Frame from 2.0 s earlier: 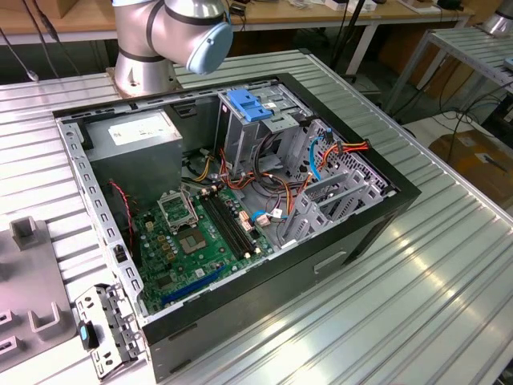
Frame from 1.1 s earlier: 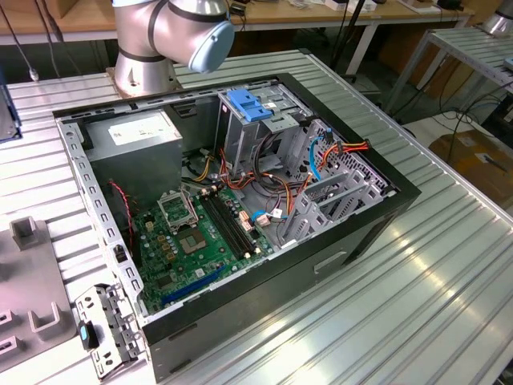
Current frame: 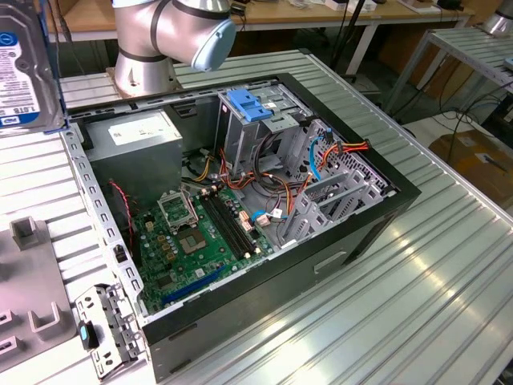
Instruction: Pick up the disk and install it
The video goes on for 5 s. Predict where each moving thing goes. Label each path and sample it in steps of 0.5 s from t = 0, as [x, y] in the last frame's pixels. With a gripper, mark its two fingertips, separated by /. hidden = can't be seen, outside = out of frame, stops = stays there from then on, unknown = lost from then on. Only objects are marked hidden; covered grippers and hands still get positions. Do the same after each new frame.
hard disk in blue caddy: [6, 69] [26, 66] [41, 64] [60, 62] [83, 60] [108, 58] [127, 56] [137, 55] [148, 54] [158, 53] [164, 56]
gripper: outside outside [12, 25]/[16, 38] [44, 22]/[49, 35] [65, 21]/[71, 33] [86, 20]/[92, 31] [112, 18]/[120, 29] [127, 17]/[135, 28] [134, 17]/[142, 28] [142, 17]/[150, 28] [148, 20]/[157, 31]

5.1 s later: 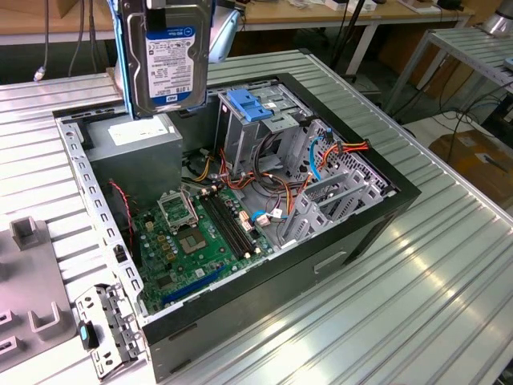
hard disk in blue caddy: [165, 56] [166, 57] [167, 58] [167, 58] [171, 62] [179, 70] [188, 80] [199, 86] [210, 88] [228, 87] [242, 86]
gripper: [149, 21]/[157, 32] [150, 22]/[159, 33] [151, 23]/[159, 34] [151, 23]/[159, 34] [156, 29]/[165, 40] [163, 36]/[173, 48] [170, 43]/[180, 56] [182, 53]/[192, 66] [196, 54]/[207, 67] [219, 53]/[231, 65] [234, 52]/[246, 64]

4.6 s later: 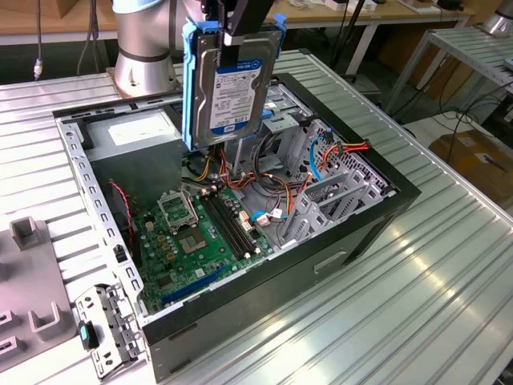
hard disk in blue caddy: [232, 87] [245, 85] [255, 87] [262, 91] [267, 95] [269, 96] [269, 96] [270, 97] [276, 103] [285, 112] [295, 115]
gripper: [222, 53]/[234, 65] [236, 52]/[248, 64] [243, 54]/[255, 66] [250, 58]/[263, 70] [258, 63]/[271, 76] [259, 64]/[272, 76] [259, 64]/[272, 77] [259, 64]/[272, 77] [267, 72]/[281, 85] [275, 79]/[289, 93] [286, 82]/[300, 95]

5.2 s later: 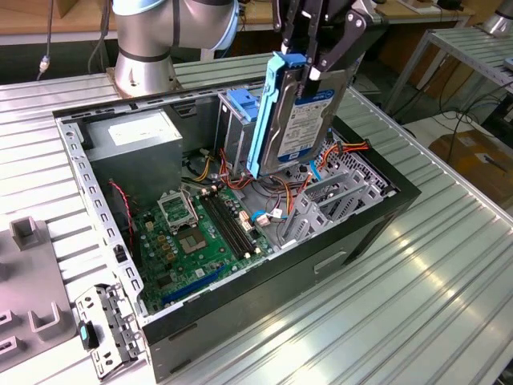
hard disk in blue caddy: [301, 115] [311, 118] [321, 121] [329, 123] [339, 123] [346, 126] [351, 131] [353, 134] [352, 139] [353, 143] [352, 144]
gripper: [293, 82]/[307, 95] [302, 85]/[317, 98] [312, 88]/[328, 102] [326, 91]/[341, 104] [336, 92]/[351, 105] [345, 94]/[361, 107] [352, 102]/[367, 114] [354, 105]/[368, 118] [352, 110]/[367, 123] [353, 113]/[368, 126] [353, 116]/[367, 128]

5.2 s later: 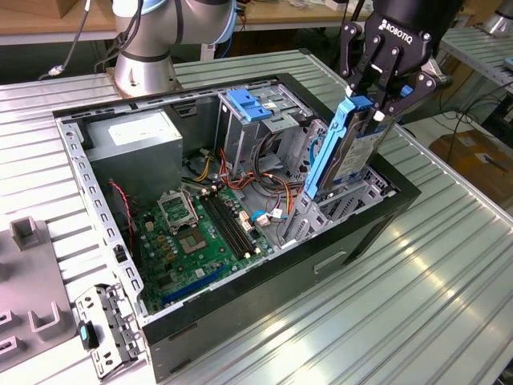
hard disk in blue caddy: [352, 145] [351, 146] [351, 147] [351, 148] [351, 149] [348, 155] [341, 169] [335, 182] [328, 195] [322, 206] [322, 206]
gripper: [353, 116]/[367, 129] [352, 117]/[367, 130] [352, 119]/[366, 132] [350, 122]/[365, 135] [350, 122]/[364, 135] [350, 122]/[364, 135] [347, 123]/[365, 139] [344, 130]/[361, 146] [344, 143]/[351, 149] [344, 154]/[344, 154] [341, 159]/[341, 159]

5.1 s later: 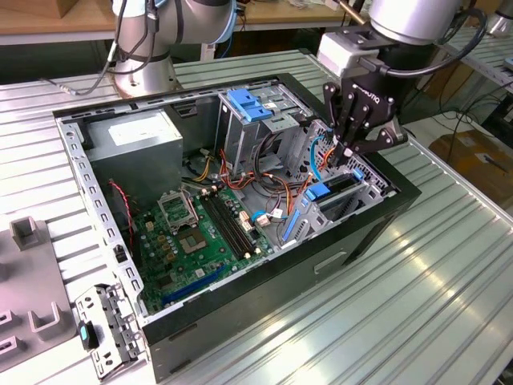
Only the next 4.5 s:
gripper: [340, 160]/[340, 161] [338, 164]/[339, 164] [338, 164]/[339, 164] [339, 164]/[339, 164] [347, 161]/[347, 161] [356, 157]/[357, 157] [358, 156]/[358, 156] [363, 149]/[364, 149] [371, 143]/[372, 143] [377, 138]/[378, 139]

